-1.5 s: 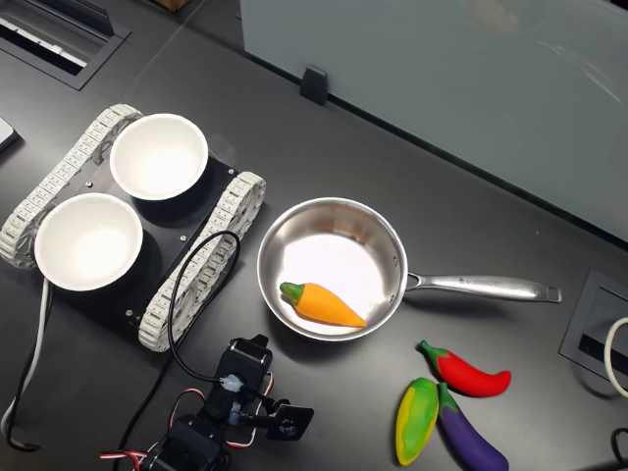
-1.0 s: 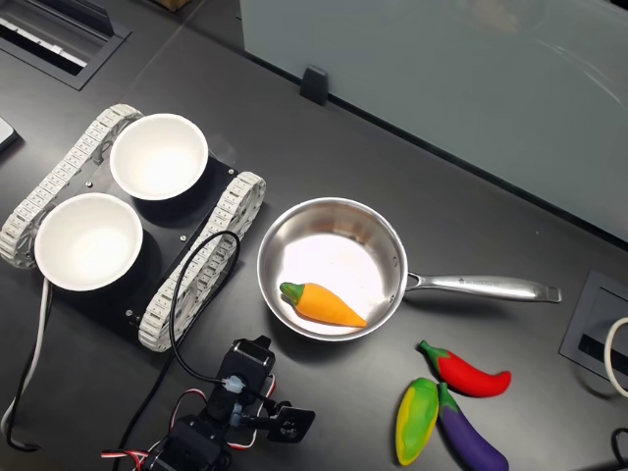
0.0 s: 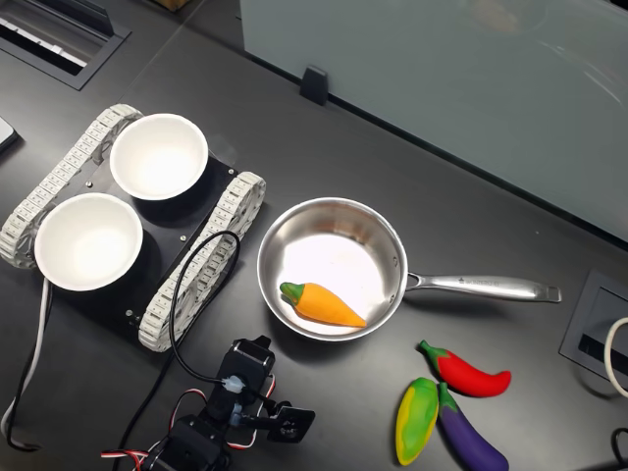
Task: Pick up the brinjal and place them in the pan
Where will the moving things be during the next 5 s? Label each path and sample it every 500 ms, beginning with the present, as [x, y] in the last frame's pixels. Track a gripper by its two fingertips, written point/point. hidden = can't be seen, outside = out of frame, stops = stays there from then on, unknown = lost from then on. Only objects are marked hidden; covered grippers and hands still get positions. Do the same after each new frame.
robot's right gripper: [264, 339]/[263, 341] [264, 339]/[263, 341] [263, 341]/[262, 342] [259, 345]/[258, 347] [259, 346]/[258, 347] [265, 343]/[264, 345] [274, 341]/[274, 343] [283, 334]/[282, 336] [319, 332]/[318, 333] [374, 360]/[372, 360] [413, 387]/[411, 387]

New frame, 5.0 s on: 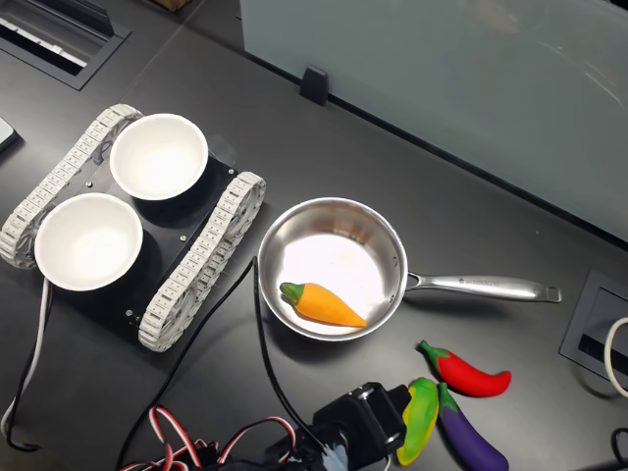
robot's right gripper: [413, 387]/[411, 387] [435, 412]/[432, 412] [450, 425]/[447, 425] [456, 435]/[452, 435] [483, 446]/[450, 445] [496, 467]/[451, 466] [482, 462]/[435, 464] [511, 467]/[447, 468] [519, 463]/[446, 466] [506, 443]/[437, 450] [486, 442]/[426, 449]

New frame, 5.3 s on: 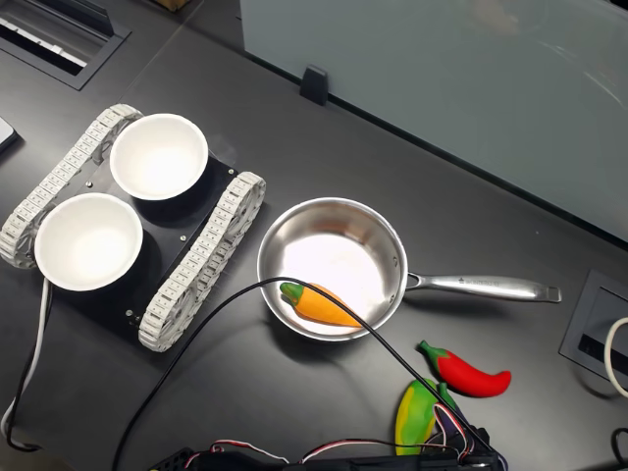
purple toy brinjal: [472, 438] [468, 440] [464, 443] [464, 447] [470, 454] [475, 450] [481, 430] [487, 410] [462, 374] [430, 335] [380, 280]
robot's right gripper: [475, 442]/[427, 448] [469, 444]/[431, 447] [453, 448]/[435, 450] [448, 449]/[437, 450] [453, 456]/[443, 456] [483, 458]/[473, 458] [505, 445]/[494, 445] [499, 403]/[488, 404] [479, 364]/[469, 366] [432, 324]/[424, 327] [379, 270]/[373, 275]

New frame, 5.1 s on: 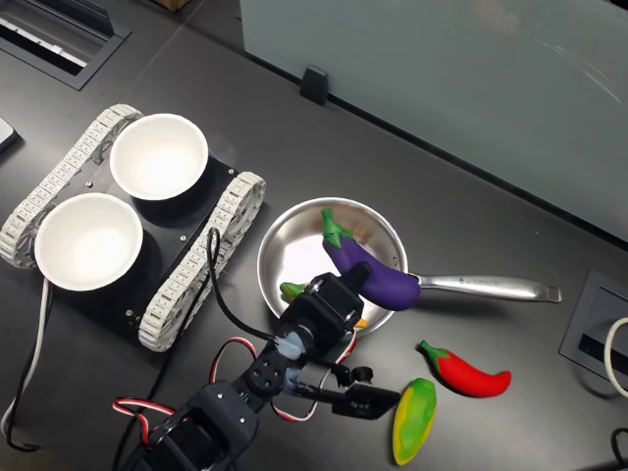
purple toy brinjal: [369, 269] [339, 249] [333, 253] [334, 260] [341, 260] [350, 261] stops
robot's right gripper: [369, 262]/[363, 268] [335, 243]/[330, 249] [326, 249]/[321, 255] [332, 260]/[327, 266] [343, 251]/[327, 271] [362, 222]/[325, 268] [352, 234]/[318, 277] [309, 267]/[307, 270] [287, 276]/[286, 277] [267, 293]/[266, 294] [273, 306]/[273, 307]

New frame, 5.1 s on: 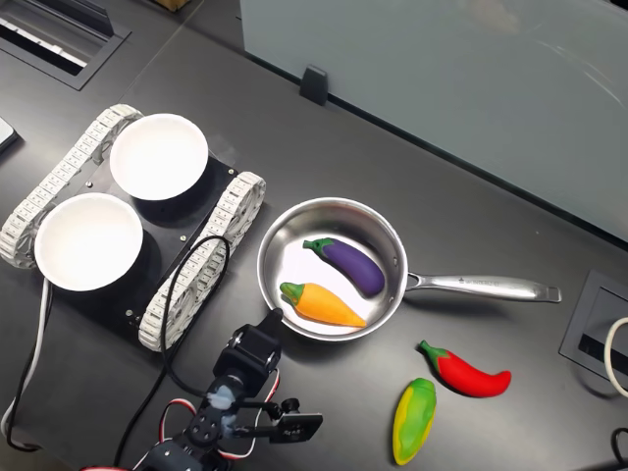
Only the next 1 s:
robot's right gripper: [276, 310]/[275, 311] [275, 331]/[274, 332] [272, 339]/[271, 341]

